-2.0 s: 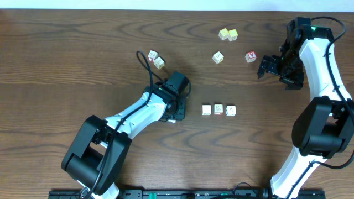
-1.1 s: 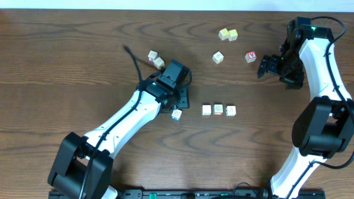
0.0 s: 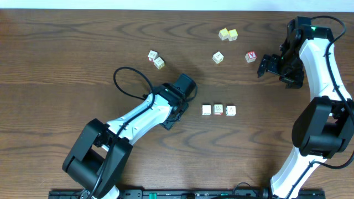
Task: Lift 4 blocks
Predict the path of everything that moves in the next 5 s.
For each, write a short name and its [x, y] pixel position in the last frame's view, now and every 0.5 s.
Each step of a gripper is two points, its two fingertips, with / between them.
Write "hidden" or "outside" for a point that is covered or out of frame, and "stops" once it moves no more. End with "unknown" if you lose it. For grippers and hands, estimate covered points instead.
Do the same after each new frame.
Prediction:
robot's left gripper: [170, 120]/[181, 108] [174, 121]/[183, 111] [176, 114]/[186, 111] [184, 106]/[194, 106] [181, 106]/[193, 107] [180, 111]/[194, 117] [178, 117]/[190, 123] [179, 113]/[185, 115] [185, 105]/[192, 105] [190, 109]/[197, 110] [192, 109]/[199, 110]
robot's right gripper: [259, 76]/[285, 87] [259, 77]/[285, 87] [258, 77]/[284, 87] [246, 99]/[264, 105] [244, 106]/[263, 112] [242, 106]/[264, 112] [243, 106]/[264, 112] [243, 106]/[264, 112] [245, 108]/[259, 112] [245, 111]/[250, 113] [244, 110]/[249, 111]

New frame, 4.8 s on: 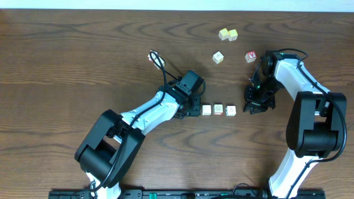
white block with red side: [218, 109] [218, 109] [218, 109] [218, 109] [218, 109] [218, 109] [218, 109] [218, 109] [217, 109] [215, 109] [211, 110]
white wooden block: [231, 111] [231, 111] [231, 111] [231, 111] [231, 111] [230, 111] [230, 111] [229, 111] [226, 111] [223, 110] [219, 110]
robot's left gripper: [191, 109]/[198, 109] [191, 111]/[201, 111] [191, 110]/[201, 110] [188, 105]/[197, 105] [162, 106]/[164, 105] [163, 106]/[164, 105] [165, 106]/[167, 106] stops
robot's right gripper: [245, 111]/[250, 113] [242, 108]/[247, 110] [239, 107]/[244, 109] [242, 108]/[242, 108] [237, 109]/[237, 109] [236, 111]/[236, 111] [236, 113]/[236, 113] [235, 110]/[235, 110] [230, 110]/[230, 110] [227, 108]/[227, 108] [224, 108]/[224, 108]

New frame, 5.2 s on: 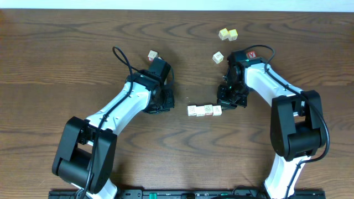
white block with blue side: [192, 111] [188, 111] stops
white wooden block: [200, 111] [196, 111] [193, 112] [194, 112] [194, 112] [194, 112] [193, 112] [192, 112] [192, 112] [196, 112] [195, 112]
white block with red side: [209, 110] [205, 111] [201, 111] [202, 112] [202, 112] [202, 112] [201, 112] [200, 112] [200, 112] [204, 112] [204, 112]
white wooden block: [217, 111] [213, 111] [209, 112] [211, 112] [211, 112] [210, 112] [209, 112] [209, 112] [209, 112] [213, 112] [212, 112]
robot's left gripper: [167, 106]/[169, 106] [167, 106]/[169, 106] [170, 104]/[171, 104] [182, 102]/[183, 102] [179, 104]/[179, 104] [178, 106]/[179, 106] [180, 108]/[180, 108] [179, 109]/[180, 109] [179, 109]/[180, 109] [184, 113]/[185, 113] [171, 112]/[172, 112]
robot's right gripper: [221, 108]/[221, 108] [216, 109]/[216, 109] [217, 112]/[217, 112] [219, 112]/[219, 112] [219, 112]/[219, 112] [215, 110]/[215, 110] [213, 109]/[213, 109] [218, 113]/[218, 113] stops

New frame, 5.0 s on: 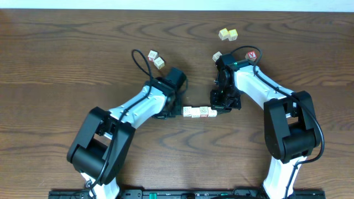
robot's left gripper: [171, 112]/[172, 112] [177, 88]/[178, 87] [193, 99]/[194, 99] [192, 101]/[193, 101] [195, 104]/[196, 104] [195, 103]/[196, 103] [194, 105]/[195, 105] [191, 101]/[192, 101] [175, 105]/[176, 105] [183, 110]/[184, 110] [183, 110]/[184, 110]

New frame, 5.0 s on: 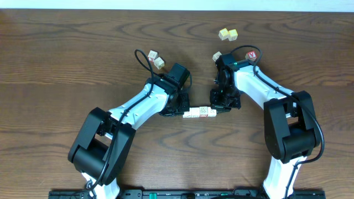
robot's left gripper: [183, 110]/[184, 110] [183, 112]/[184, 112] [179, 97]/[180, 97] [190, 101]/[191, 101] [191, 103]/[192, 103] [194, 106]/[195, 106] stops

